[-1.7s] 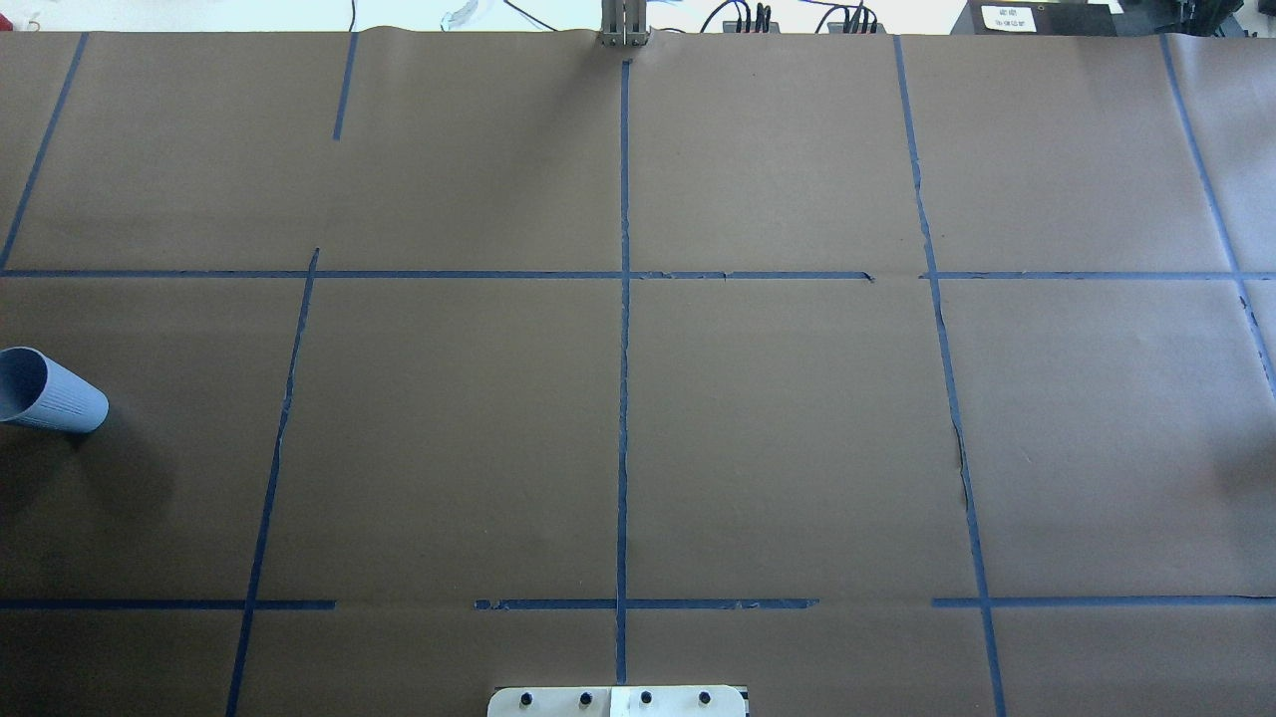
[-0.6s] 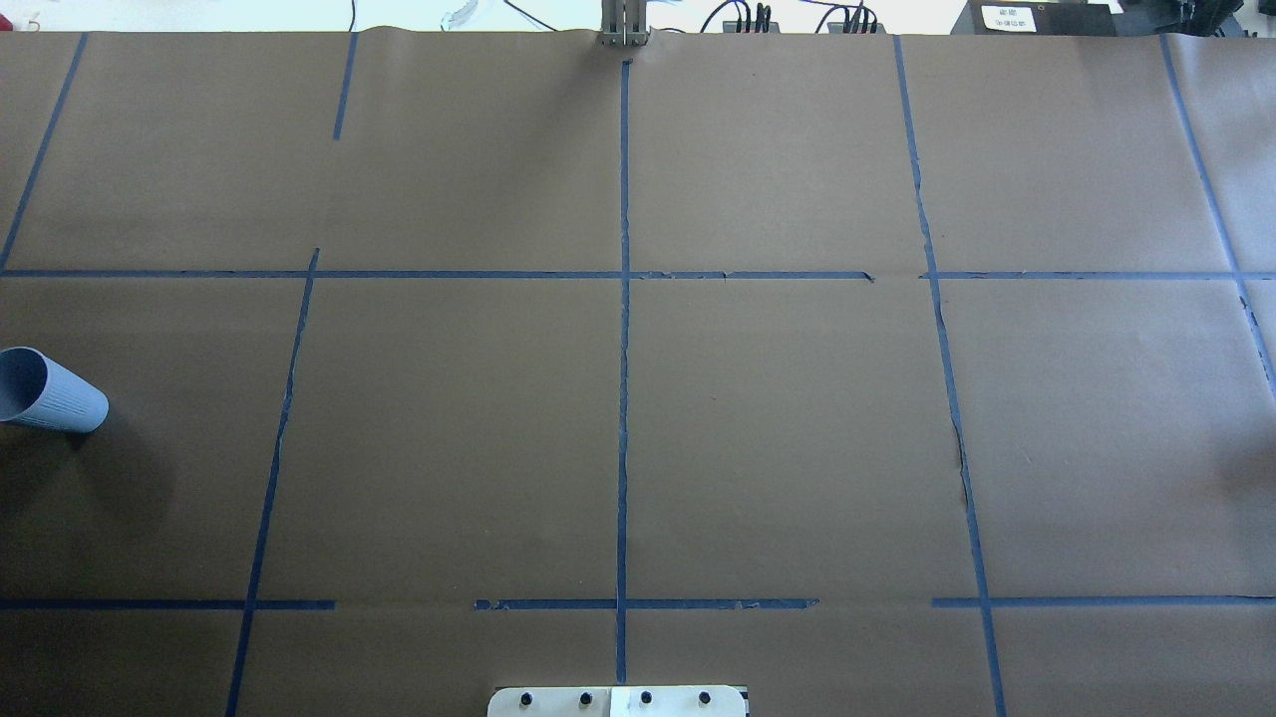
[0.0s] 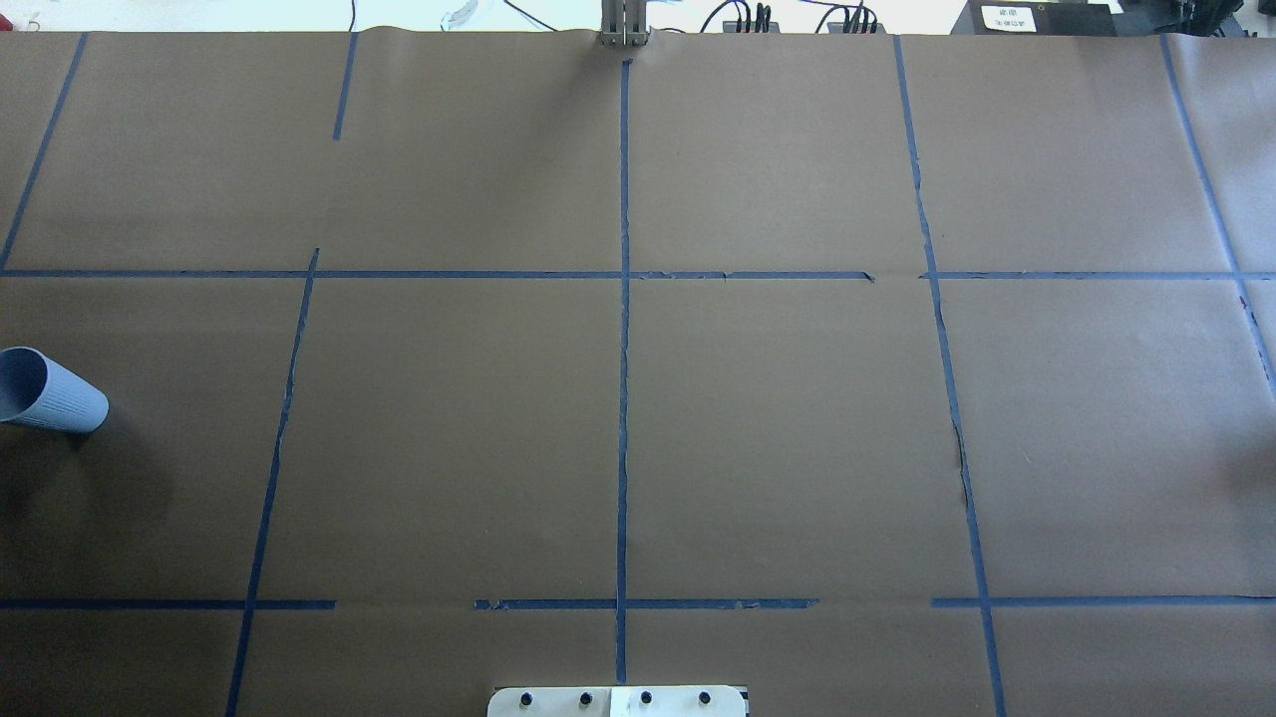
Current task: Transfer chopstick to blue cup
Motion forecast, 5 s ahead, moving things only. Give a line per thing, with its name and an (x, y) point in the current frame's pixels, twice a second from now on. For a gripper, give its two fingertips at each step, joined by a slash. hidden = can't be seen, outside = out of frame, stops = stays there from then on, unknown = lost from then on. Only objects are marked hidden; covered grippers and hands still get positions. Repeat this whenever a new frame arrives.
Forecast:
blue cup: (46, 390) (46, 390) (46, 390) (48, 387) (112, 381) (304, 376) (496, 371) (604, 377) (620, 392) stops
robot's left gripper: outside outside outside/(16, 367) outside/(30, 385) (29, 357)/(33, 358) (211, 316)/(215, 316) (485, 381)/(490, 380) (583, 394)/(587, 393) (586, 405)/(592, 404) (567, 402)/(620, 390) (528, 409)/(608, 391)

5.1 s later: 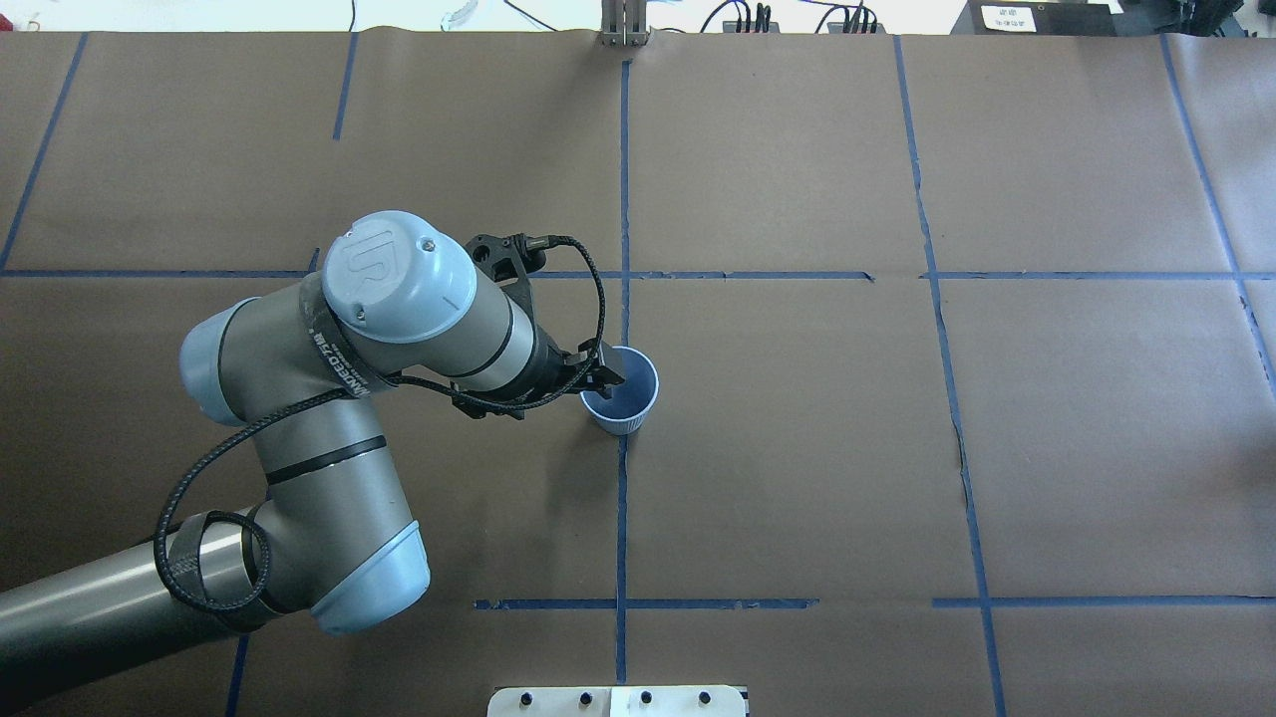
pink chopstick: hidden hidden hidden hidden hidden hidden hidden (1260, 297) (1028, 281) (819, 324) (702, 331)
robot's left gripper: (525, 410)/(605, 391) (516, 412)/(596, 393) (511, 414)/(590, 396) (511, 414)/(591, 395) (512, 414)/(592, 395) (512, 414)/(592, 396) (506, 416)/(586, 397) (489, 397)/(570, 377) (456, 355)/(535, 331) (443, 352)/(522, 328) (440, 354)/(519, 330)
robot's right gripper: outside outside outside outside outside outside outside outside (1124, 269)/(1130, 275) (831, 303)/(839, 309) (717, 310)/(726, 315)

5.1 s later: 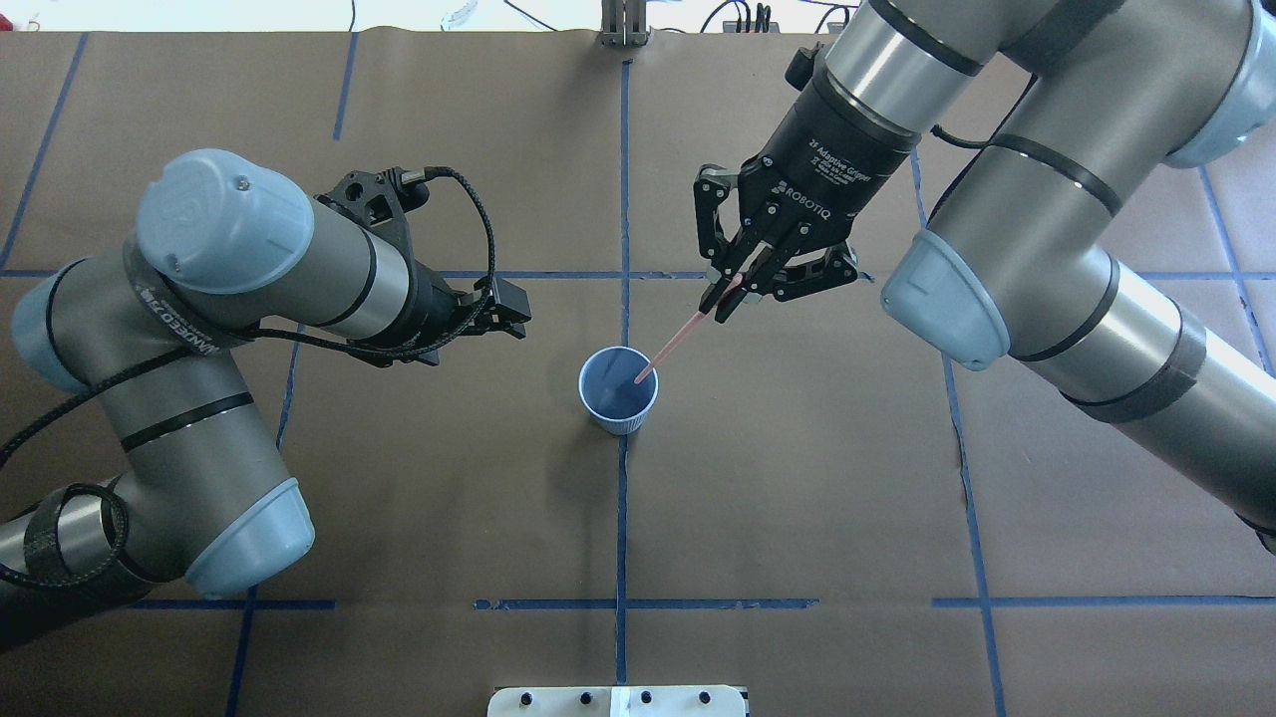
pink chopstick: (688, 329) (658, 336) (643, 350) stops
robot's left gripper: (440, 355)/(519, 330) (441, 356)/(520, 331) (441, 356)/(520, 331) (418, 345)/(496, 320) (297, 327)/(378, 318) (84, 311)/(168, 328) outside outside outside outside outside
robot's right gripper: (707, 310)/(716, 315) (677, 316)/(686, 321) (622, 343)/(658, 364) (735, 251)/(813, 311) (1007, 236)/(1078, 284) (1250, 301)/outside outside outside outside outside outside

